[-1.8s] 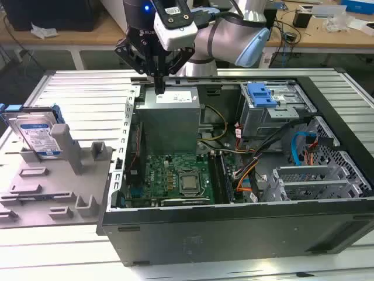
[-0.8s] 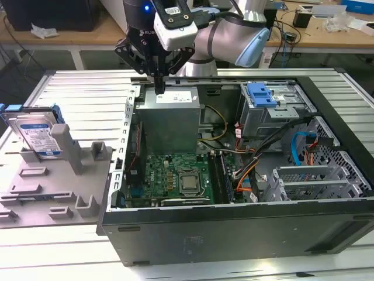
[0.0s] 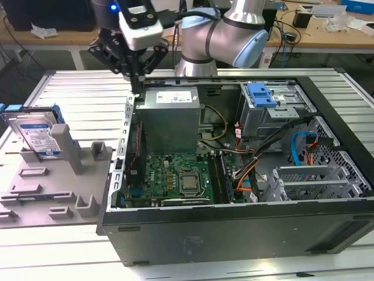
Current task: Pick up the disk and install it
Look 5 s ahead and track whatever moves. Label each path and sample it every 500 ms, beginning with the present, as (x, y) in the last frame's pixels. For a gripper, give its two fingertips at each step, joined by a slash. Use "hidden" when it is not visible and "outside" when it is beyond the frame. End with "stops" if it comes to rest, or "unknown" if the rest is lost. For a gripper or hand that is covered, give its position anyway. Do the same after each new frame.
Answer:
gripper: (141, 94)/(141, 94) (126, 94)/(126, 94) (110, 94)/(110, 94) (91, 93)/(91, 93) (71, 91)/(71, 91) (56, 91)/(56, 91) (40, 91)/(40, 91) (32, 91)/(31, 91) (23, 91)/(23, 91) stops

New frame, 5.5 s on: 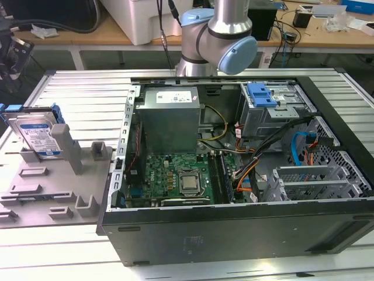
gripper: (18, 92)/(18, 92) (12, 93)/(12, 93) (7, 93)/(7, 93) (4, 93)/(4, 93) (4, 93)/(4, 93) (3, 93)/(3, 93) (3, 93)/(2, 93) (2, 93)/(2, 93) (2, 93)/(2, 93) (4, 93)/outside (9, 93)/outside

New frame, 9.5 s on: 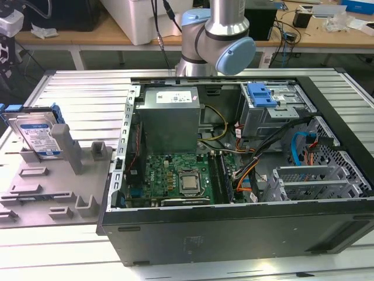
gripper: (10, 93)/outside (9, 94)/outside (9, 94)/outside (9, 94)/outside (9, 94)/outside (9, 94)/outside (11, 94)/(1, 105) stops

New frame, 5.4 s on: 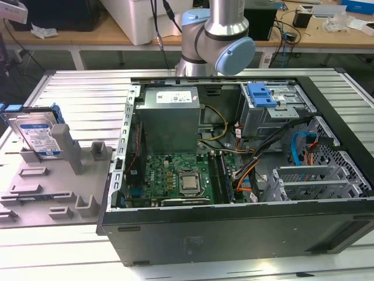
gripper: (10, 95)/(4, 106) (12, 95)/(5, 106) (14, 97)/(8, 107) (15, 99)/(9, 109) (16, 100)/(10, 111) (16, 102)/(10, 113) (17, 103)/(11, 114) (17, 104)/(11, 115) (17, 105)/(11, 116) stops

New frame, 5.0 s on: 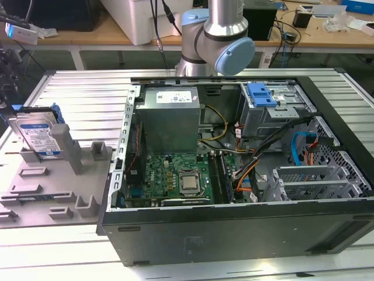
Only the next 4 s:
gripper: (19, 107)/(13, 118) (19, 109)/(14, 120) (20, 110)/(14, 121) (21, 112)/(15, 123) (22, 114)/(17, 124) (23, 115)/(18, 126) (24, 117)/(19, 128) (25, 119)/(20, 129) (26, 120)/(21, 131)

